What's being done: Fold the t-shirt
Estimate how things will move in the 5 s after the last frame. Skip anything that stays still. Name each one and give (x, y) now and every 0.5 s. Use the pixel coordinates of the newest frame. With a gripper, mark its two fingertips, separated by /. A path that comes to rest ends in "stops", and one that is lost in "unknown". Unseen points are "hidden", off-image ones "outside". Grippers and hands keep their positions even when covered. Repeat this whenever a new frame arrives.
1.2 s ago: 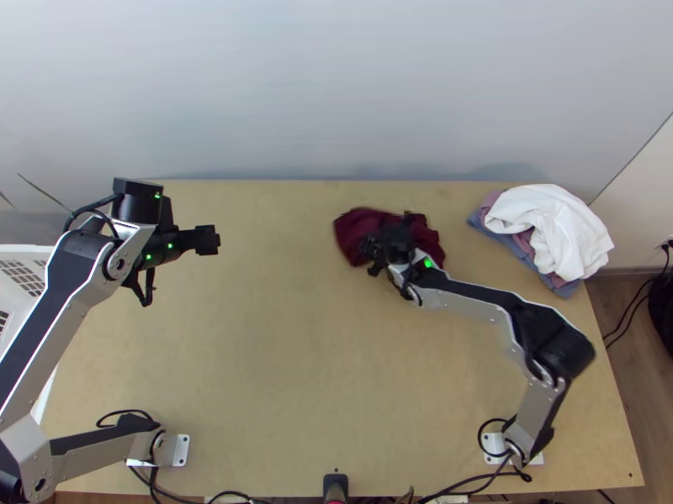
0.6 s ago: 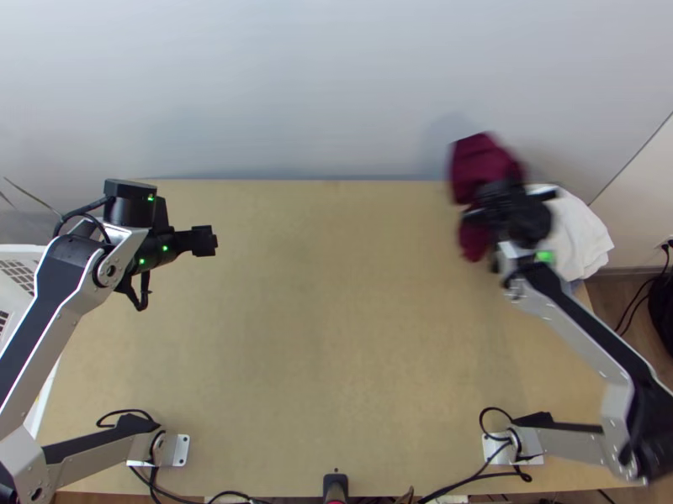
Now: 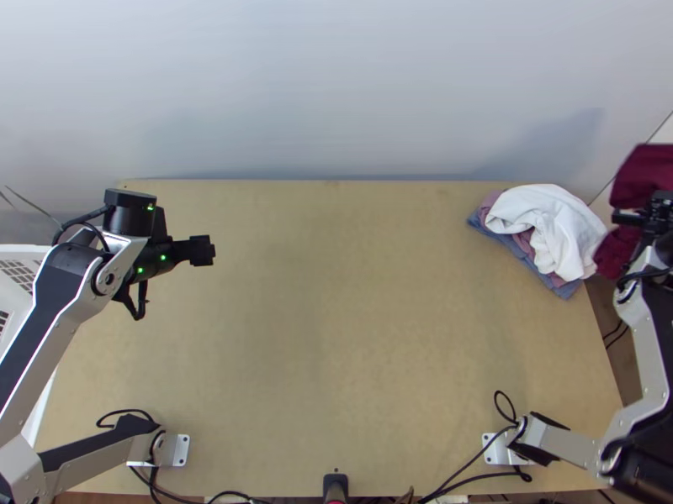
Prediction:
maroon t-shirt: (644, 206) (605, 201) (570, 211) (563, 223) (562, 224) (558, 227) stops
white t-shirt: (553, 228) (553, 228) (550, 230) (547, 232) (546, 233) (543, 235) (537, 239) stops
robot's left gripper: (168, 249)/(209, 245) (151, 252)/(193, 248) (140, 255)/(182, 250) (143, 253)/(185, 248) (148, 257)/(190, 252) (148, 261)/(189, 256) (149, 257)/(190, 252) (138, 245)/(181, 237) (122, 262)/(164, 251) (122, 311)/(163, 302) (125, 318)/(165, 310)
robot's right gripper: outside (625, 174)/(630, 175) (560, 185)/(565, 185) (537, 204)/(579, 210) (569, 168)/(615, 183) (540, 198)/(578, 210) (530, 206)/(568, 217) (513, 165)/(558, 174) (490, 215)/(534, 223) (472, 294)/(518, 288) (480, 305)/(525, 300)

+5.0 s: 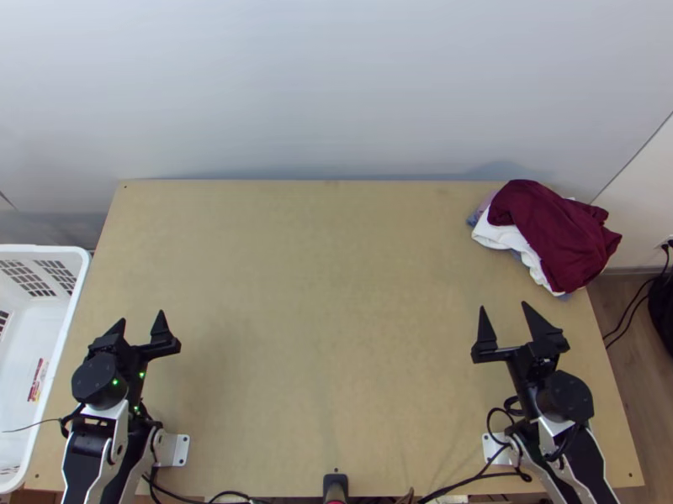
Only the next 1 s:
robot's right gripper: (480, 305)/(525, 300) (493, 305)/(539, 304) (496, 305)/(542, 305)

